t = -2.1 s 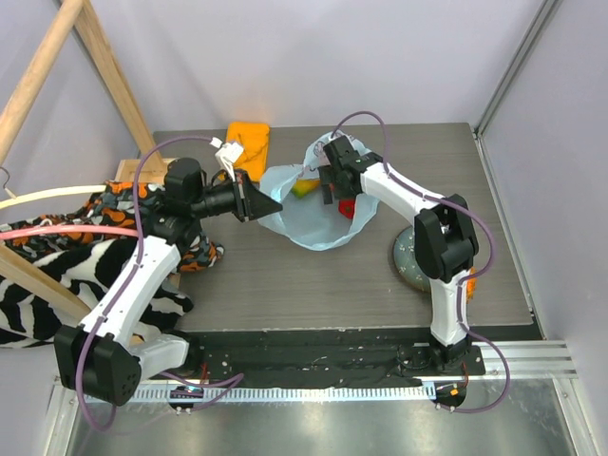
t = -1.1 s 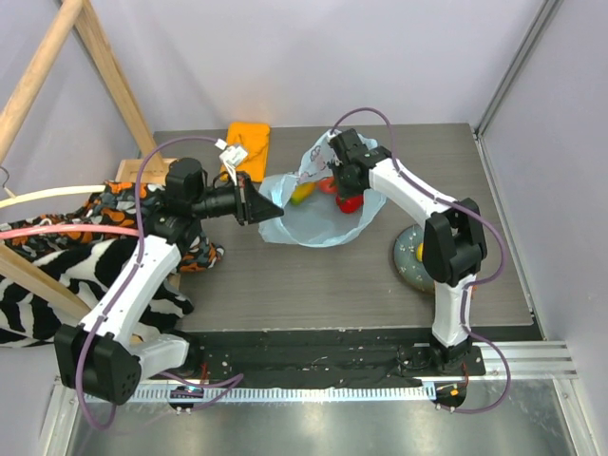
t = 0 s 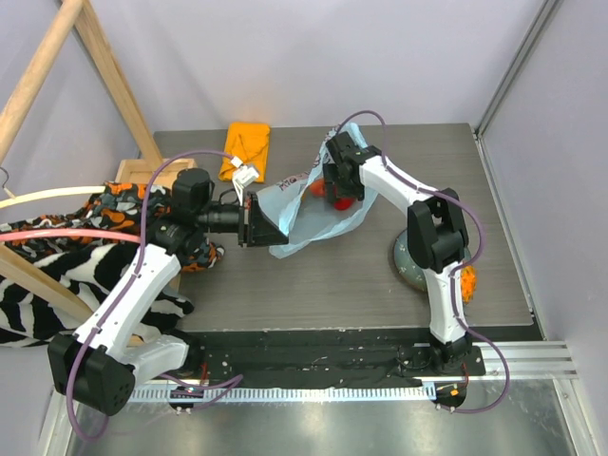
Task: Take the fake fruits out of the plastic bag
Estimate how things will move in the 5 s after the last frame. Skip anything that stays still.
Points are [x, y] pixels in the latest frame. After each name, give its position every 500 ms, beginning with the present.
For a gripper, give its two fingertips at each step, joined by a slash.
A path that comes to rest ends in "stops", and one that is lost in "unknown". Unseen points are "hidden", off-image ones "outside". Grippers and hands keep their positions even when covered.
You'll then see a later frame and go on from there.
light blue plastic bag: [316, 195] [315, 202] [317, 214] [314, 202] [313, 203] [325, 222] [324, 212] [322, 202] [322, 205] [322, 218] [309, 210]
red bell pepper: [342, 199] [337, 194] [339, 199] [338, 199] [335, 195] [346, 211] [356, 214] [349, 200] [344, 203] [349, 220] [368, 217]
yellow-green mango: [298, 193] hidden hidden hidden hidden hidden [316, 221] [315, 220] [313, 218] hidden [307, 213]
peach: [319, 188] hidden hidden [313, 191] [313, 188] hidden [329, 203] [326, 198] [324, 196] hidden [338, 196]
robot's left gripper: [288, 238]/[288, 238] [282, 258]/[282, 258] [281, 250]/[282, 250] [283, 249]/[283, 249] [280, 260]/[280, 260] [273, 275]/[273, 275] [279, 260]/[279, 260] [280, 256]/[280, 256] [279, 254]/[279, 254] [278, 239]/[278, 239] [251, 172]/[251, 172]
robot's right gripper: [335, 202]/[360, 199] [342, 207]/[342, 207] [346, 234]/[357, 230] [322, 199]/[347, 197] [330, 196]/[346, 194] [341, 225]/[369, 219] [345, 218]/[372, 214] [340, 208]/[365, 203] [345, 223]/[366, 215] [336, 246]/[348, 228] [385, 240]/[390, 211]

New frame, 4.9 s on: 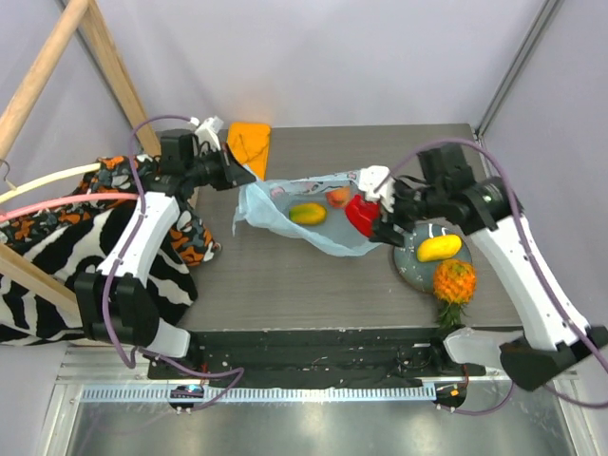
light blue plastic bag: [309, 210] [311, 210] [309, 211] [305, 211] [301, 212] [300, 214] [298, 217] [302, 219] [307, 221] [300, 229] [292, 227]
red bell pepper: [362, 215] [403, 230] [409, 234] [410, 242] [411, 249] [411, 250] [411, 251] hidden hidden [409, 254] hidden
yellow-green mango: [307, 214] [307, 206] [305, 209] [304, 207] [304, 206] hidden hidden hidden [290, 221] [292, 229] [280, 235]
robot's left gripper: [255, 178]/[255, 178] [248, 166]/[248, 166] [246, 170]/[246, 170] [245, 170]/[245, 170] [247, 170]/[247, 170] [249, 180]/[249, 180] [251, 181]/[251, 181] [258, 193]/[258, 193] [261, 216]/[261, 216] [259, 222]/[259, 222] [259, 222]/[259, 222]
robot's right gripper: [371, 235]/[374, 205] [415, 250]/[421, 228] [414, 248]/[417, 228] [410, 262]/[416, 241] [395, 221]/[402, 195] [325, 219]/[324, 192] [300, 237]/[298, 223] [302, 225]/[304, 206] [307, 261]/[310, 239] [311, 241]/[316, 219] [298, 244]/[297, 217]

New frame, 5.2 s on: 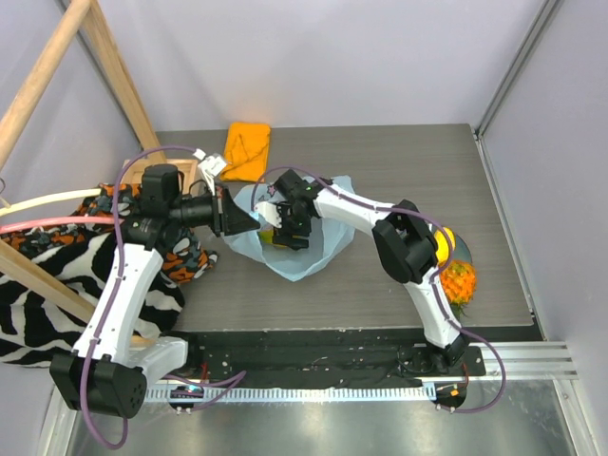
light blue plastic bag: [290, 226] [290, 225] [308, 216] [317, 213] [310, 216] stops
yellow-green mango: [275, 237] [288, 242] [344, 212] [406, 197] [427, 209] [427, 216] [428, 225] [430, 232] stops
peach: hidden [316, 208] [321, 201] [324, 194] stops
long yellow fruit: [442, 247] [442, 247] [442, 247] [442, 247] [442, 247] [442, 247] [444, 251] [447, 256] stops
robot's left gripper: [259, 223]/[259, 223] [259, 222]/[259, 222] [259, 216]/[259, 216] [259, 214]/[259, 214] [256, 212]/[256, 212] [251, 207]/[251, 207] [250, 206]/[250, 206] [250, 207]/[250, 207] [252, 203]/[252, 203] [260, 197]/[260, 197] [267, 189]/[267, 189]
robot's right gripper: [295, 248]/[294, 227] [308, 247]/[307, 235] [359, 223]/[360, 209] [445, 217]/[448, 204] [451, 214]/[450, 202] [453, 214]/[449, 203] [455, 229]/[450, 218] [460, 243]/[450, 215] [480, 209]/[475, 177] [454, 183]/[485, 155] [443, 239]/[478, 234]

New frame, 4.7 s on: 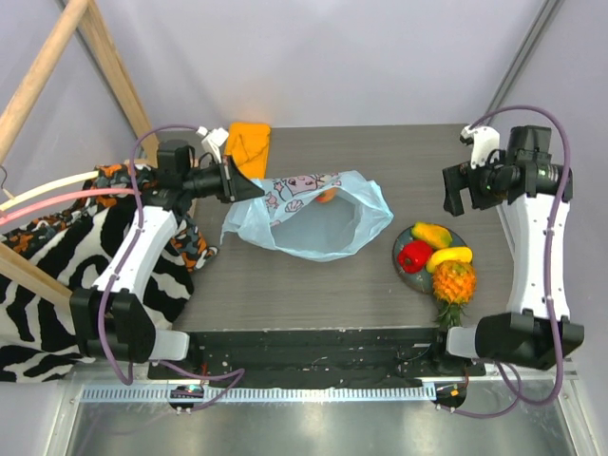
light blue plastic bag: [308, 216] [308, 216] [308, 217] [308, 217] [308, 218] [308, 218] [308, 218] [320, 221] [310, 234] [304, 235] [304, 226]
red bell pepper: [414, 256] [414, 256] [415, 255] [417, 252] [410, 242] stops
peach: [324, 193] [324, 193] [325, 193] [325, 194] [325, 194] [325, 194] [325, 195] [326, 210] [336, 237] [336, 240] [337, 233]
toy pineapple: [454, 288] [454, 288] [454, 286] [453, 280] [441, 274] stops
robot's left gripper: [264, 191]/[264, 191] [267, 192]/[267, 192] [269, 194]/[269, 194] [270, 196]/[270, 196] [271, 197]/[271, 197] [271, 198]/[271, 198] [272, 195]/[272, 195] [265, 201]/[265, 201] [261, 219]/[261, 219] [264, 226]/[264, 226] [264, 225]/[264, 225]
robot's right gripper: [446, 206]/[481, 194] [445, 253]/[480, 248] [442, 278]/[475, 273] [452, 278]/[465, 275] [458, 254]/[461, 251] [444, 237]/[457, 215] [333, 216]/[337, 204] [345, 242]/[351, 237] [333, 245]/[348, 231] [326, 243]/[351, 228] [327, 231]/[343, 220]

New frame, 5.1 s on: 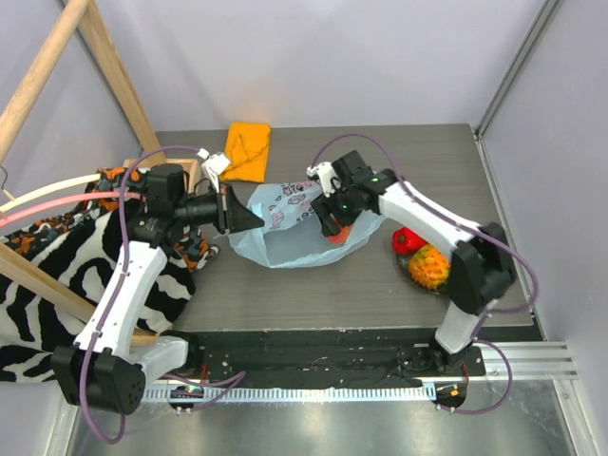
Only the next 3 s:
light blue plastic bag: [304, 224] [320, 214] [325, 205] stops
peach: [337, 232] [368, 226] [431, 240] [440, 228] [447, 224] [447, 229] [443, 230]
robot's left gripper: [264, 221]/[264, 221] [266, 204]/[266, 204] [266, 202]/[266, 202] stops
robot's right gripper: [327, 232]/[341, 218] [367, 206]/[383, 190] [419, 239]/[436, 229] [426, 228]/[443, 216] [438, 222]/[455, 211] [434, 230]/[450, 219] [433, 233]/[457, 218]

